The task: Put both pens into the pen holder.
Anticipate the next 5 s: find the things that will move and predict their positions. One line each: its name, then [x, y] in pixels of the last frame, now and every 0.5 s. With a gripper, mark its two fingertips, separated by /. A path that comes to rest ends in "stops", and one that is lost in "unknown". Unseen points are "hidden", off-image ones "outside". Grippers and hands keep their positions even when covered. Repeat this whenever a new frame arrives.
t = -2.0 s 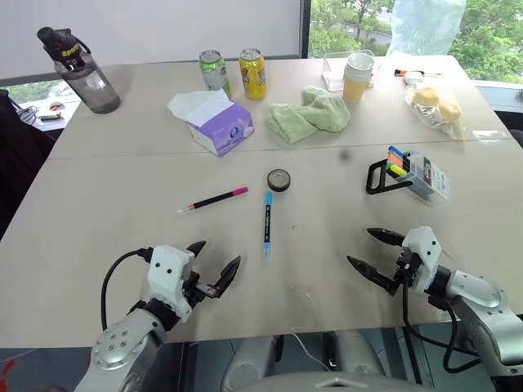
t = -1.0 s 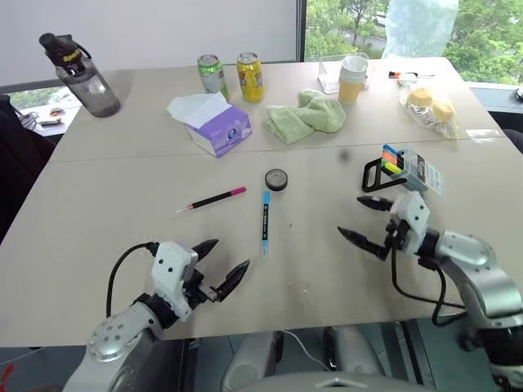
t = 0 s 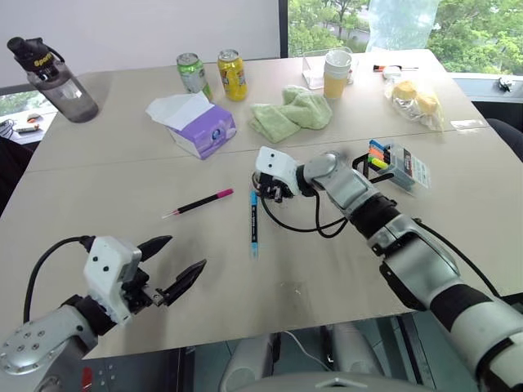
black tape roll: [263, 180] [261, 172] [318, 134] [324, 158] [330, 182] hidden hidden [340, 183] [336, 165] [336, 141] [346, 170]
black pen with blue cap: [254, 224] [253, 224] [248, 225] [249, 225] [249, 225] [272, 222] [297, 220] [317, 219] stops
left gripper: [172, 236]/[206, 260] [172, 226]/[206, 250] [181, 225]/[215, 249] [177, 231]/[209, 256] [172, 237]/[203, 263] [175, 241]/[205, 268] [179, 238]/[208, 265] [183, 233]/[212, 261] [186, 232]/[213, 260] [186, 235]/[215, 262] [190, 231]/[217, 259]
right gripper: [261, 173]/[259, 192] [258, 167]/[259, 176] [313, 122]/[311, 128] [284, 165]/[279, 178] [254, 207]/[248, 229] [287, 186]/[282, 206] [328, 173]/[321, 192] [338, 177]/[332, 195] [335, 158]/[333, 164] [339, 129]/[337, 134] [324, 133]/[310, 156]

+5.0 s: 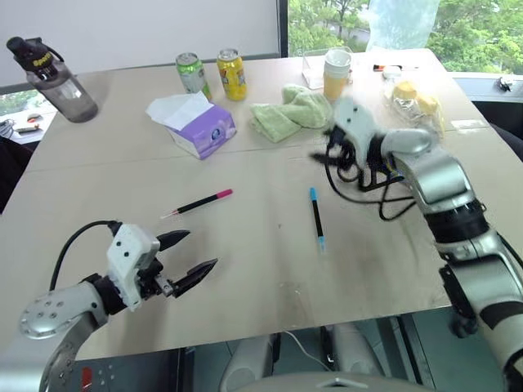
black tape roll: [346, 170] [345, 170] [343, 172] [333, 148] [315, 123] [316, 134] [309, 135] [310, 137] [320, 140] [315, 138] [317, 139]
left gripper: [190, 231]/[217, 259] [191, 234]/[218, 262] [193, 230]/[219, 257] [193, 229]/[219, 256] [194, 229]/[220, 257] [199, 227]/[224, 254] [200, 228]/[225, 255] [207, 222]/[230, 251] [203, 221]/[227, 249] [200, 217]/[224, 252] [200, 220]/[223, 254]
right gripper: [324, 133]/[310, 156] [345, 181]/[333, 200] [341, 168]/[332, 183] [331, 140]/[328, 148] [347, 105]/[345, 109] outside outside outside [351, 102]/[337, 133] [315, 194]/[306, 213] [313, 203]/[308, 212]

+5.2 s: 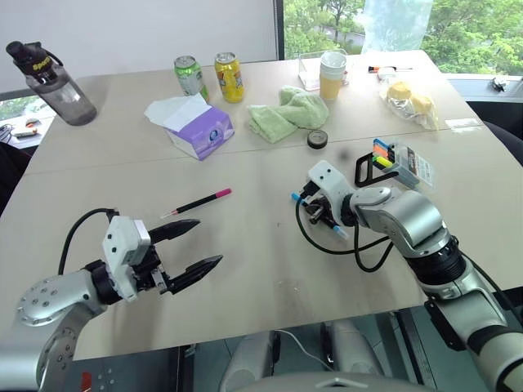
black pen with blue cap: [320, 216] [291, 189] [275, 177] [274, 172] [277, 170] [284, 168] [323, 146] [361, 127] [368, 120] [371, 133] [388, 153]
left gripper: [200, 220]/[222, 256] [199, 173]/[228, 178] [235, 167]/[246, 165] [242, 165]/[254, 163] [243, 160]/[259, 159] [240, 160]/[259, 159] [236, 178]/[253, 196] [237, 187]/[253, 214] stops
right gripper: [312, 207]/[309, 212] [272, 182]/[271, 186] [257, 171]/[256, 175] [256, 168]/[256, 171] [259, 166]/[258, 169] [265, 163]/[265, 167] [301, 138]/[300, 142] [345, 117]/[344, 121] [355, 109]/[353, 113] [359, 123]/[356, 128] [366, 128]/[358, 140]

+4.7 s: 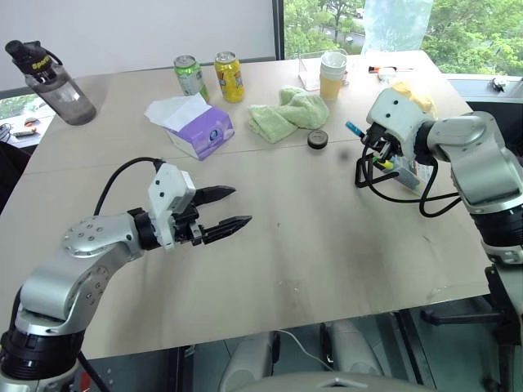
black pen with blue cap: [375, 145] [397, 159] hidden hidden [399, 160] hidden hidden hidden hidden [395, 158] [397, 158]
black pen with pink cap: hidden hidden [201, 202] [202, 201] [197, 199] [232, 179] [266, 159] [294, 142] [313, 141] [343, 115] [367, 117]
left gripper: [236, 189]/[252, 216] [236, 189]/[253, 216] [198, 189]/[220, 207] [195, 196]/[209, 208] [196, 200]/[199, 204] [230, 183]/[233, 187] [264, 167]/[267, 170] [291, 154]/[295, 157] [275, 169]/[289, 185] [276, 172]/[290, 197] [276, 174]/[291, 200]
right gripper: [364, 135]/[362, 140] [367, 124]/[355, 140] [331, 162]/[318, 196] [340, 173]/[327, 207] [342, 172]/[328, 206] [326, 154]/[316, 177] [310, 136]/[304, 148] [297, 122]/[294, 126] [312, 127]/[308, 130] [336, 103]/[333, 108] [357, 106]/[353, 112]

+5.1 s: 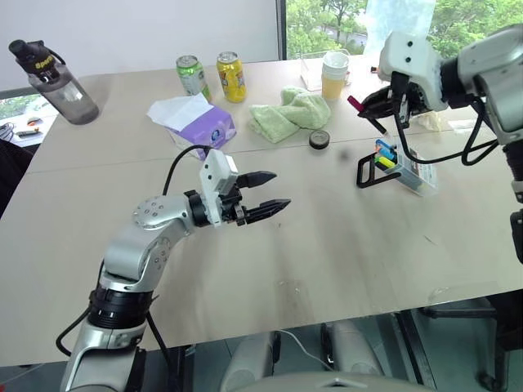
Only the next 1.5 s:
black pen with pink cap: [371, 119] [383, 134] [399, 158] [403, 159]
left gripper: [276, 175]/[291, 200] [275, 176]/[289, 202] [274, 176]/[288, 203] [228, 214]/[248, 234]
right gripper: [360, 109]/[357, 114] [373, 122]/[369, 127] [374, 102]/[363, 131] [340, 180]/[328, 210]

